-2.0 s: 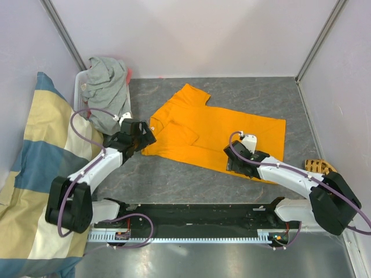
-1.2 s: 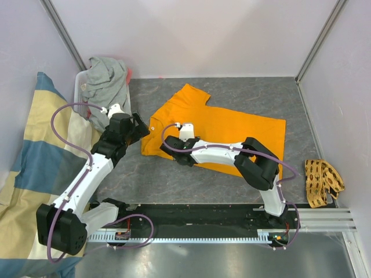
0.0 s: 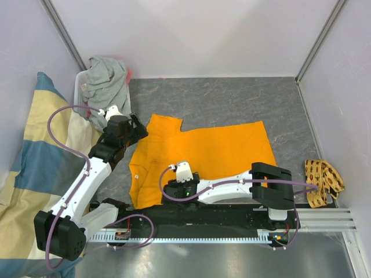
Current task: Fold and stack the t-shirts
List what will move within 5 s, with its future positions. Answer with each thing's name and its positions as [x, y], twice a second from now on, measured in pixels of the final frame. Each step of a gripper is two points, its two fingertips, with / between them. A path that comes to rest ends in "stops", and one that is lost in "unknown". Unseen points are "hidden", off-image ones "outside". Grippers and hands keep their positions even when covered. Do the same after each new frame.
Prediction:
robot's left gripper: [127, 137]/[144, 128] [135, 121]/[151, 114] [140, 116]/[154, 113] [139, 116]/[153, 113] [139, 117]/[153, 113] [138, 117]/[152, 113] [140, 119]/[154, 116] stops
robot's right gripper: [181, 193]/[196, 188] [210, 125]/[228, 128] [247, 111]/[263, 116] [251, 119]/[266, 122] [256, 121]/[268, 125] [263, 121]/[266, 122] [264, 121]/[264, 121] [260, 119]/[265, 121] [259, 119]/[264, 121] [259, 121]/[264, 123] [261, 124]/[261, 124]

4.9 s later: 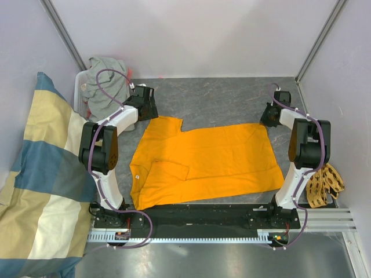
orange t-shirt: [201, 162] [201, 162] [201, 162] [201, 162] [201, 162] [201, 162] [201, 161] [202, 154] [202, 156] [203, 159] [204, 163]
robot's left gripper: [141, 119]/[154, 116] [142, 113]/[155, 111] [145, 116]/[155, 115] [148, 115]/[158, 114] [152, 115]/[154, 115] [153, 115]/[153, 115] [155, 104]/[155, 104] [159, 94]/[159, 94] [162, 106]/[162, 106] [154, 121]/[154, 121] [149, 136]/[149, 136]
robot's right gripper: [261, 124]/[261, 124] [261, 124]/[261, 124] [261, 124]/[261, 124] [261, 124]/[261, 124] [261, 124]/[261, 124] [261, 124]/[261, 124] [262, 121]/[262, 121] [266, 116]/[266, 116] [268, 123]/[268, 123] [272, 131]/[272, 131] [274, 134]/[274, 134]

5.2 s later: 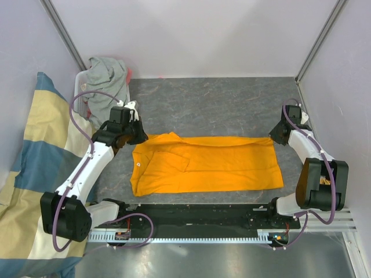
robot's left gripper: [147, 138]/[147, 138] [144, 143]/[144, 143] [144, 148]/[144, 148] [147, 151]/[147, 151] [147, 155]/[147, 155] [145, 159]/[149, 158] [143, 162]/[150, 159] [144, 146]/[151, 142] [140, 143]/[147, 140] stops
robot's right gripper: [273, 138]/[273, 138] [274, 142]/[274, 142] [274, 148]/[274, 148] [274, 149]/[274, 149] [269, 144]/[281, 155] [270, 142]/[282, 154] [264, 141]/[276, 152] [217, 135]/[232, 136] [178, 146]/[190, 140] [163, 161]/[174, 153] [157, 159]/[168, 151]

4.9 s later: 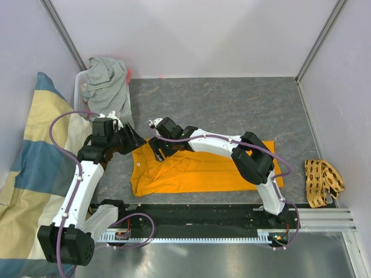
orange t-shirt: [205, 167] [205, 167] [206, 167] [206, 167] [206, 167] [206, 167] [206, 167] [206, 167] [206, 167] [206, 167] [209, 160]
robot's left gripper: [139, 145]/[145, 141] [138, 145]/[145, 141] [139, 145]/[146, 142] [140, 145]/[146, 141] [142, 142]/[148, 139] [146, 152]/[151, 148] [149, 155]/[153, 150] [146, 154]/[152, 149] [121, 143]/[134, 131] [119, 143]/[131, 130] [118, 143]/[130, 131]
robot's right gripper: [157, 159]/[168, 151] [162, 164]/[173, 156] [164, 175]/[175, 167] [172, 183]/[184, 175] [206, 141]/[223, 140] [216, 141]/[234, 140] [216, 143]/[233, 142] [199, 150]/[214, 145] [170, 162]/[182, 151] [166, 176]/[176, 163] [158, 169]/[168, 157]

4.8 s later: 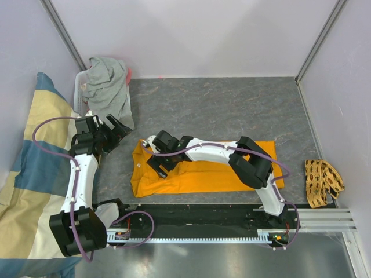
orange t-shirt: [206, 167] [213, 151] [224, 139] [236, 134] [237, 133] [237, 133] [237, 133] [237, 133] [237, 133] [223, 138] [213, 141]
robot's left gripper: [118, 143]/[131, 130] [118, 144]/[130, 131] [119, 147]/[131, 134] [119, 148]/[132, 135] [146, 143]/[160, 136] [200, 159]/[216, 158] [225, 164]/[240, 164] [236, 177]/[248, 177] [247, 177]/[247, 177] [212, 184]/[212, 184] [185, 176]/[185, 176]
robot's right gripper: [161, 176]/[170, 164] [163, 144]/[176, 137] [186, 110]/[200, 113] [208, 93]/[221, 100] [226, 73]/[243, 81] [254, 104]/[273, 114] [259, 111]/[279, 121] [261, 112]/[280, 122] [262, 113]/[282, 123] [262, 114]/[282, 124] [254, 125]/[274, 134]

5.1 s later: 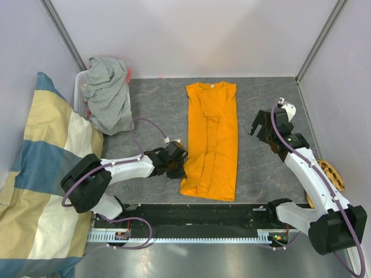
orange t-shirt: [212, 141] [212, 141] [212, 141] [212, 141] [212, 141] [212, 141] [212, 141] [212, 142] [212, 137] [213, 128] [213, 122]
robot's left gripper: [185, 176]/[185, 176] [184, 179]/[196, 179] [181, 192]/[193, 191] [184, 199]/[196, 199] [177, 195]/[189, 194] [183, 191]/[192, 190] [187, 192]/[188, 192] [188, 192]/[188, 192] [196, 178]/[196, 178] [199, 153]/[199, 153] [207, 130]/[207, 130]
robot's right gripper: [253, 129]/[272, 137] [246, 160]/[263, 168] [236, 178]/[253, 185] [234, 186]/[250, 193] [232, 185]/[246, 191] [230, 185]/[244, 191] [229, 189]/[240, 193] [234, 194]/[234, 194] [231, 183]/[231, 183] [222, 150]/[222, 150] [228, 131]/[228, 131]

